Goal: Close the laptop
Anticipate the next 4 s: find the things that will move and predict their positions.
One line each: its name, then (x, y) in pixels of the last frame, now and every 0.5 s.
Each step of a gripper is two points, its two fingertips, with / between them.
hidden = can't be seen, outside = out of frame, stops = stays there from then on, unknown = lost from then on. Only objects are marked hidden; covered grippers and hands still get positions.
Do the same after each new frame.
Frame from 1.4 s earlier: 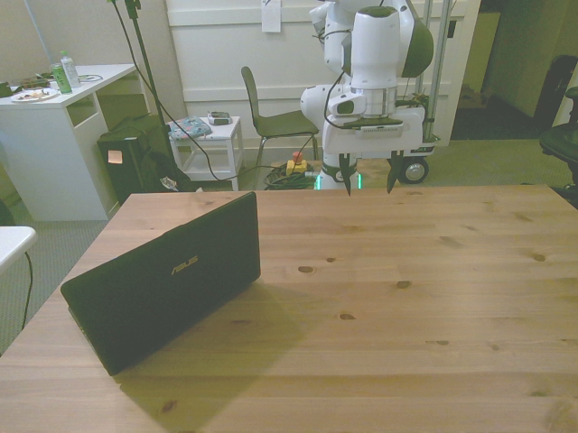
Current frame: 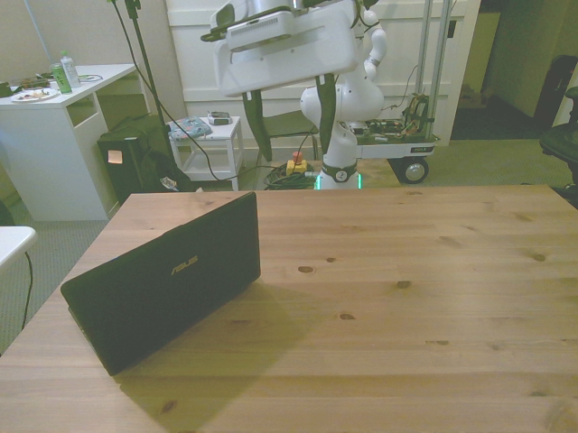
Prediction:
black ASUS laptop: (167, 281) (167, 281) (167, 281) (165, 279) (161, 277) (158, 275) (154, 276) (152, 283) (154, 291)
gripper: (282, 152)/(334, 144) (231, 189)/(281, 186) (239, 205)/(281, 205) (239, 208)/(260, 210) (225, 204)/(226, 204) (227, 203)/(227, 203) (222, 198)/(222, 198) (205, 221)/(205, 221) (205, 249)/(205, 249)

